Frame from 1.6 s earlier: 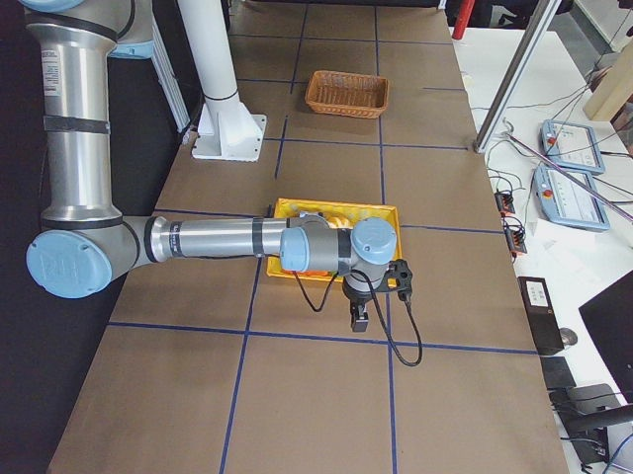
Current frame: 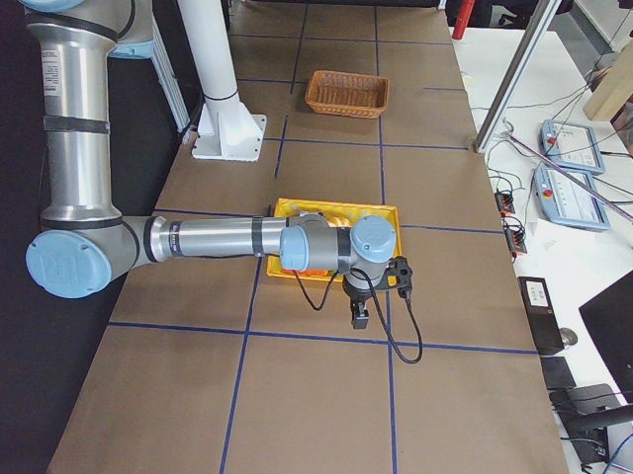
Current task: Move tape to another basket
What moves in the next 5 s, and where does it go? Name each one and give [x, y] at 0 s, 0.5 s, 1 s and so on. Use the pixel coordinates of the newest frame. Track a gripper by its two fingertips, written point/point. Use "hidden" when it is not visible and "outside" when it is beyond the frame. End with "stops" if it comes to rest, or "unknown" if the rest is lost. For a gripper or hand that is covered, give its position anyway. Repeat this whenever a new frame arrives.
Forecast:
yellow tape roll: hidden hidden hidden [359, 259] [359, 259] [359, 259] [359, 258] [359, 251] [358, 222] [353, 177] [343, 115]
robot's left gripper: outside outside outside outside outside outside outside outside outside [370, 7]/[374, 7] [364, 24]/[368, 20]
robot's right gripper: [352, 287]/[356, 321] [353, 285]/[357, 319] [354, 277]/[362, 308] [363, 253]/[372, 281] [360, 248]/[370, 271] [361, 254]/[370, 275] [364, 261]/[369, 274] [366, 256]/[368, 261] [369, 216]/[370, 221] [360, 167]/[360, 173] [340, 126]/[339, 131]

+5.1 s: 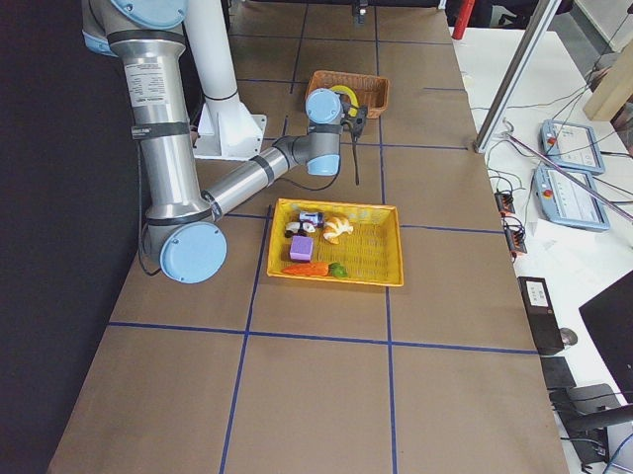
yellow tape roll: [341, 102] [324, 74] [313, 50] [315, 38] [316, 29] [312, 28] [309, 28] [309, 26] [311, 24] [315, 25] [329, 41]
robot's left gripper: [359, 27]/[364, 22] [345, 34]/[351, 19] [331, 29]/[337, 6] [319, 25]/outside [316, 22]/outside [315, 22]/outside [314, 21]/outside [316, 15]/[317, 5] [316, 9]/[316, 9] [318, 7]/[318, 7] [337, 34]/[337, 34]
robot's right gripper: [336, 118]/[335, 124] [319, 82]/[318, 88] [309, 65]/[308, 71] [312, 48]/[310, 54] [311, 43]/[309, 48] [307, 42]/[305, 47] [304, 41]/[302, 47] [304, 39]/[301, 45] [307, 32]/[299, 56] [310, 40]/[301, 66] [325, 67]/[317, 94]

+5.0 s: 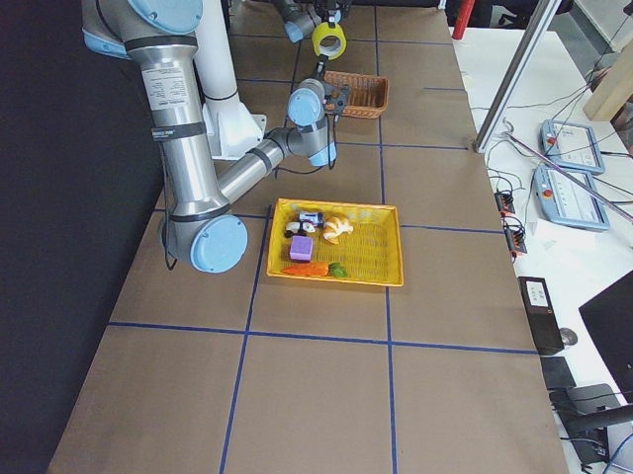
yellow tape roll: [328, 40] [336, 55] [343, 70] [347, 80] [347, 86] [346, 92] stops
robot's left gripper: [336, 32]/[336, 32] [346, 64]/[346, 64] [352, 79]/[352, 79] [350, 87]/[350, 87] [350, 96]/[351, 96] [350, 100]/[350, 100] [350, 96]/[352, 101] [362, 54]/[363, 65] [376, 7]/[372, 17] outside outside
robot's right gripper: [324, 65]/[316, 93] [343, 91]/[336, 119] [356, 111]/[348, 139] [356, 118]/[348, 145] [355, 119]/[347, 146] [355, 121]/[347, 148] [356, 122]/[347, 149] [361, 134]/[354, 161] [362, 178]/[360, 206] [359, 231]/[363, 262] [348, 259]/[354, 292]

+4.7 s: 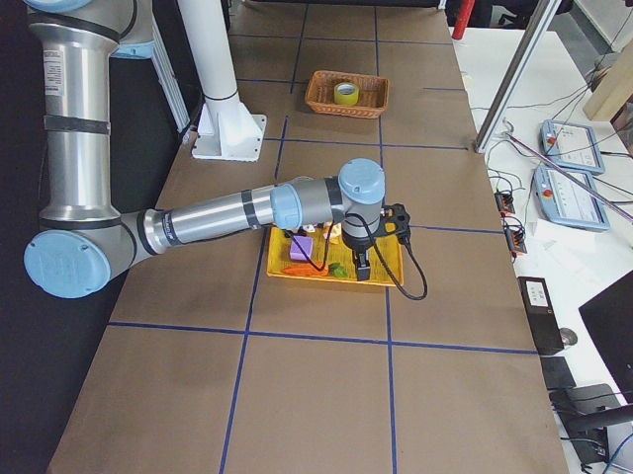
robot's right gripper: [354, 245]/[360, 277] [344, 264]/[349, 298] [336, 275]/[340, 309] [334, 281]/[337, 315] [332, 279]/[336, 312] [331, 277]/[335, 310] [330, 277]/[335, 310] [328, 286]/[332, 318] [324, 294]/[330, 327] [326, 292]/[331, 326] [329, 292]/[334, 325]

